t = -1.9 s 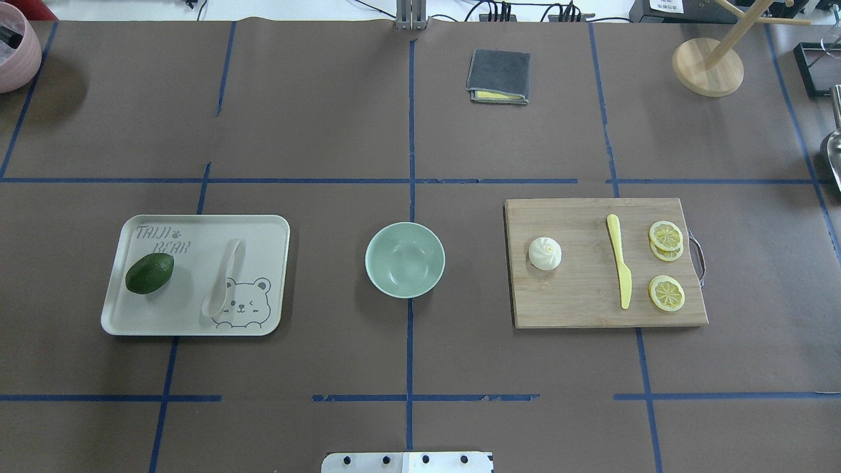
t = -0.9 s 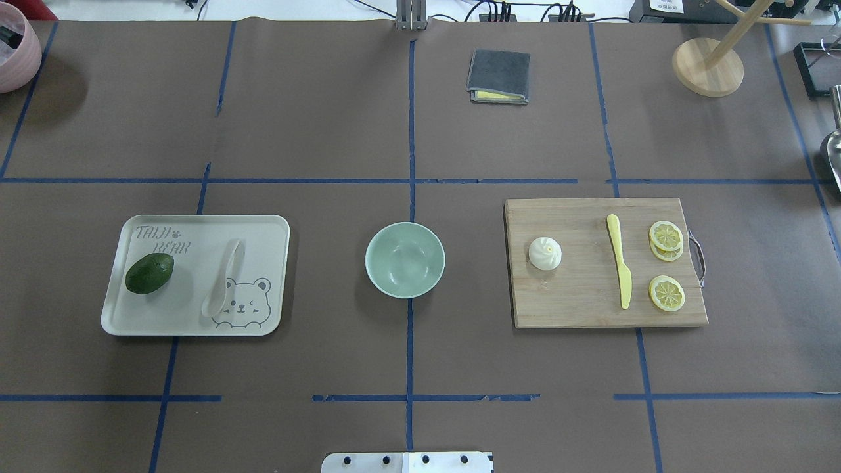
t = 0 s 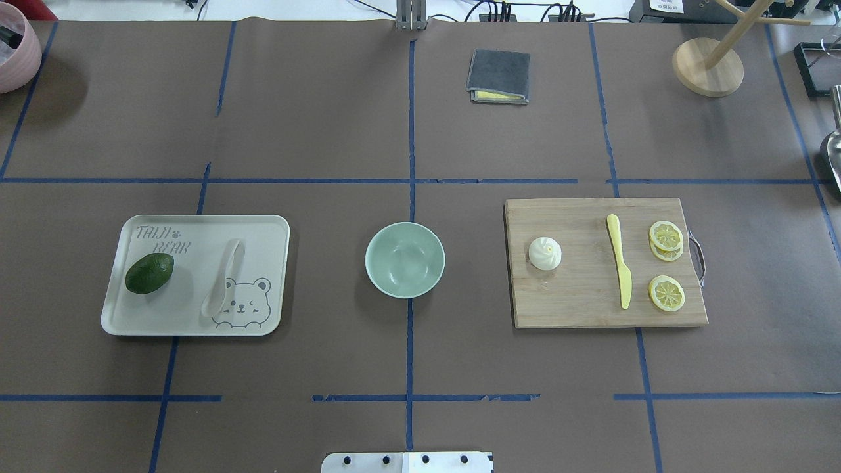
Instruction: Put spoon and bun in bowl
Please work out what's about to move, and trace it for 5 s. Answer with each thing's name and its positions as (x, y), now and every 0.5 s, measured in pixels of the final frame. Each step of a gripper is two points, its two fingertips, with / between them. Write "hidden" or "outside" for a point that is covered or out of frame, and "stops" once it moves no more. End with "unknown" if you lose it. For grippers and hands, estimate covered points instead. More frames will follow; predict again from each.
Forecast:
white ceramic spoon: (222, 279) (222, 279) (222, 279) (222, 279) (222, 279) (223, 278) (231, 276) (238, 274) (270, 266) (380, 242) (393, 257)
robot's left gripper: outside (44, 119)/(84, 141) (140, 187)/(184, 197) (206, 238)/(245, 242) (218, 248)/(251, 251) (217, 252)/(244, 254) (221, 254)/(240, 255) (235, 249)/(244, 250) (291, 233)/(300, 230) (362, 219)/(371, 215) (377, 235)/(387, 230)

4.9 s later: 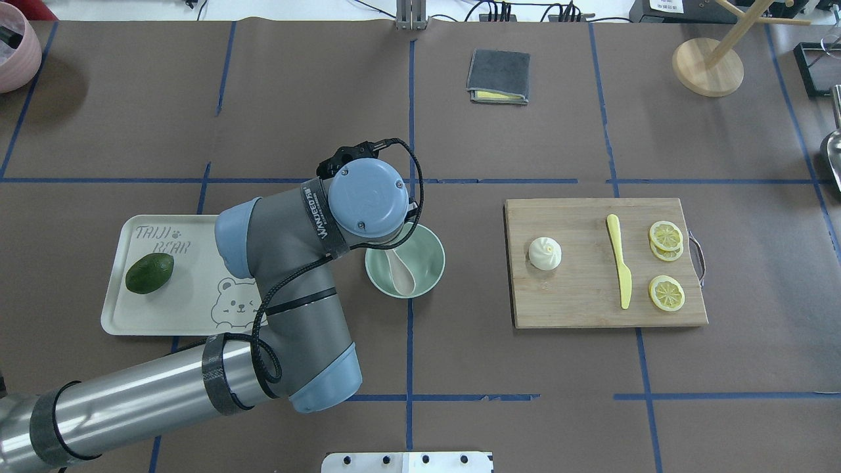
white steamed bun: (544, 254) (544, 254) (544, 254) (544, 254) (544, 254) (544, 254) (544, 254) (544, 254) (544, 254) (544, 254) (524, 247)
robot's left gripper: (376, 233)/(387, 228) (366, 239)/(395, 229) (275, 181)/(331, 190) (22, 57)/(72, 91) outside outside outside outside outside stops
robot's right gripper: outside outside (839, 121)/outside (768, 108)/(809, 94) (665, 108)/(705, 96) (567, 153)/(615, 137) (521, 223)/(570, 210) (544, 257)/(584, 245) (532, 257)/(568, 246) (531, 256)/(562, 247) (532, 251)/(538, 249)

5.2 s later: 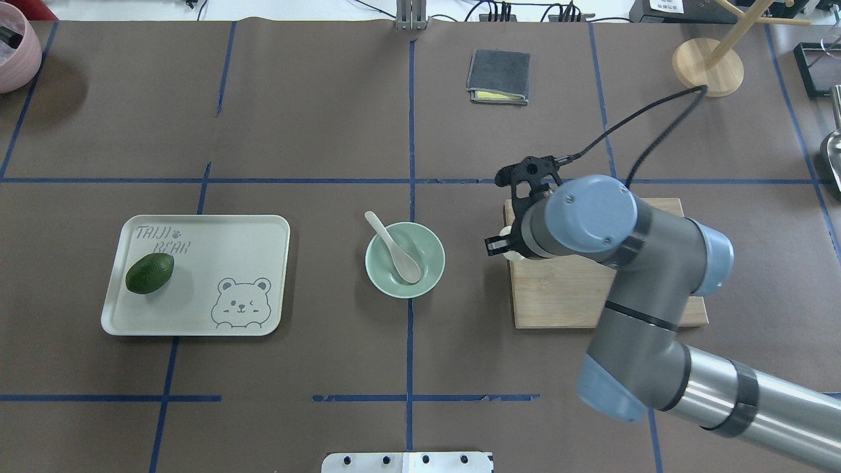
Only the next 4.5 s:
white steamed bun: (515, 244) hidden hidden hidden (422, 261) stops
robot's right gripper: (509, 243)/(516, 241) (426, 237)/(433, 236) (403, 249)/(424, 246) (389, 244)/(440, 238) (458, 169)/(510, 157) (634, 109)/(678, 85) (817, 129)/outside outside outside outside

